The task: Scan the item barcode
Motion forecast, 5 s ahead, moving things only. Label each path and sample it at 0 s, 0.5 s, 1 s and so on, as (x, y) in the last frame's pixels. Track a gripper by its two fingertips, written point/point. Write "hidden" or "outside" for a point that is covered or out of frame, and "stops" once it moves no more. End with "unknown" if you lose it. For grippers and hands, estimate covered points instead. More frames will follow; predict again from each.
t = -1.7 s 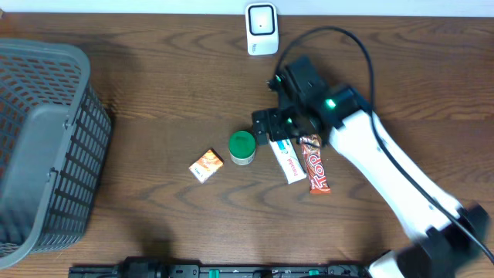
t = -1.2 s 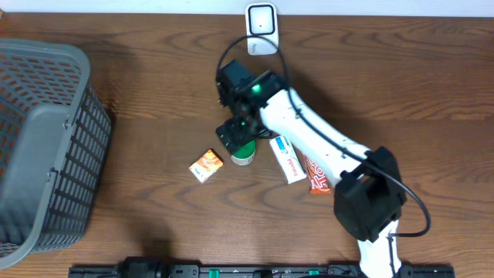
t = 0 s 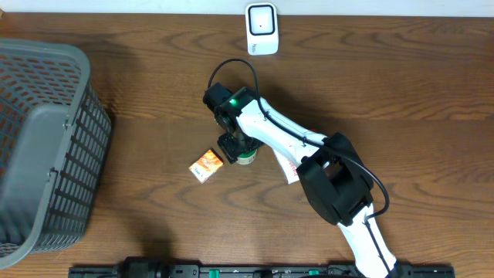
white jar with green lid: (245, 148) (253, 150) (262, 144) (266, 126) (255, 89) hidden hidden hidden hidden hidden (470, 83)
right gripper: (228, 160)/(261, 147) (236, 154)/(271, 149) (246, 145)/(282, 143) (249, 125)/(287, 126) (234, 80)/(270, 80) (224, 56)/(253, 53) (233, 46)/(263, 43) (241, 36)/(273, 33) (264, 25)/(294, 23) (364, 44)/(392, 45) (455, 73)/(485, 77)
left gripper: outside outside outside outside outside outside outside outside (43, 242)/(46, 241) (49, 242)/(52, 240) (54, 242)/(57, 240)

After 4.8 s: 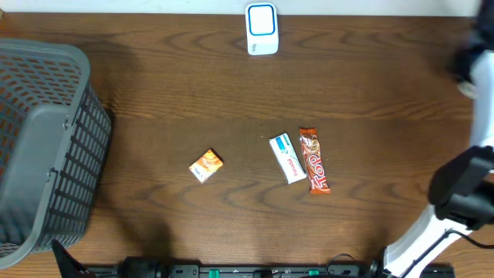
red candy bar: (314, 161) (314, 161) (314, 161) (314, 161) (314, 161) (314, 161) (316, 162) (304, 151) (282, 140) (261, 128) (264, 130)
right gripper: (455, 73)/(485, 77) outside outside (480, 113)/(492, 124) (358, 80)/(401, 97) (296, 129)/(337, 131) (310, 134)/(316, 134) (303, 120)/(309, 121) (283, 112)/(287, 114) (262, 103)/(266, 107) (258, 111)/(261, 115)
left gripper: (52, 242)/(56, 240) (57, 242)/(60, 240) (59, 242)/(62, 241) (60, 242)/(63, 241) (72, 246)/(74, 246) stops

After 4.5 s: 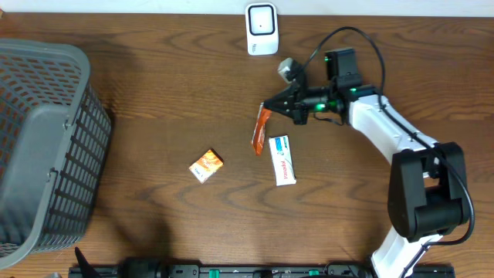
red candy bar: (261, 128) (264, 130) (267, 132) (270, 134) (276, 130) (284, 126) stops
right gripper: (262, 103)/(266, 107) (258, 111)/(261, 115) (254, 120)/(257, 123) (248, 134)/(251, 137) (256, 130)/(259, 134) (264, 125)/(267, 129) (272, 116)/(274, 120) (269, 125)/(272, 129) (277, 97)/(283, 101) (299, 105)/(330, 129) (293, 106)/(325, 139)

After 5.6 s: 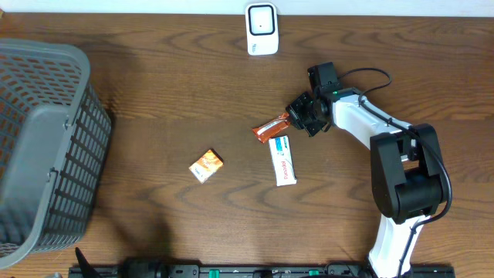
red candy bar: (283, 123) (294, 122) (293, 115) (292, 103) (293, 55) (275, 49) (270, 10) (252, 5) (248, 12) (255, 16) hidden
white Panadol box: (283, 161) (291, 172) stops
right gripper: (289, 114)/(294, 122) (303, 107)/(307, 113) (296, 103)/(299, 108) (295, 93)/(297, 97) (292, 50)/(295, 56) (272, 46)/(275, 51) (265, 15)/(270, 15) (245, 9)/(251, 8) (240, 14)/(247, 13) (246, 15)/(252, 15) (272, 29)/(278, 30)

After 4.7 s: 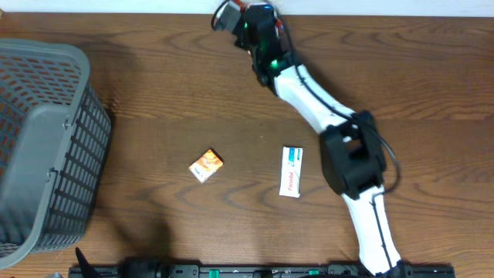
red candy bar: (257, 17) (366, 68) (437, 106) hidden hidden (491, 154) stops
white Panadol box: (291, 172) (291, 172) (291, 172) (291, 172) (291, 172) (291, 172) (285, 166) (263, 142) (268, 137) stops
right gripper: (249, 15)/(255, 15) (311, 42)/(317, 44) (421, 90)/(428, 92) (445, 101)/(464, 111) (392, 98)/(426, 115) (307, 158)/(333, 161) (279, 174)/(298, 178) (241, 155)/(256, 142) (241, 155)/(255, 161) (250, 152)/(264, 147) (258, 149)/(273, 133)

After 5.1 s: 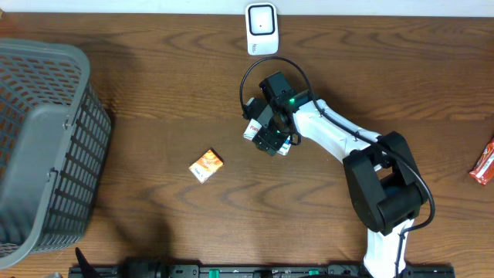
white Panadol box: (268, 137) (270, 135) (261, 141) (257, 132) (253, 124) hidden hidden hidden (300, 66) stops
right gripper: (260, 148)/(275, 130) (265, 143)/(274, 129) (253, 145)/(263, 134) (249, 136)/(260, 125) (245, 127)/(256, 116) (251, 81)/(262, 71) (257, 37)/(267, 28) (252, 53)/(265, 53) (263, 76)/(275, 75) (293, 76)/(302, 57) (291, 80)/(302, 63)

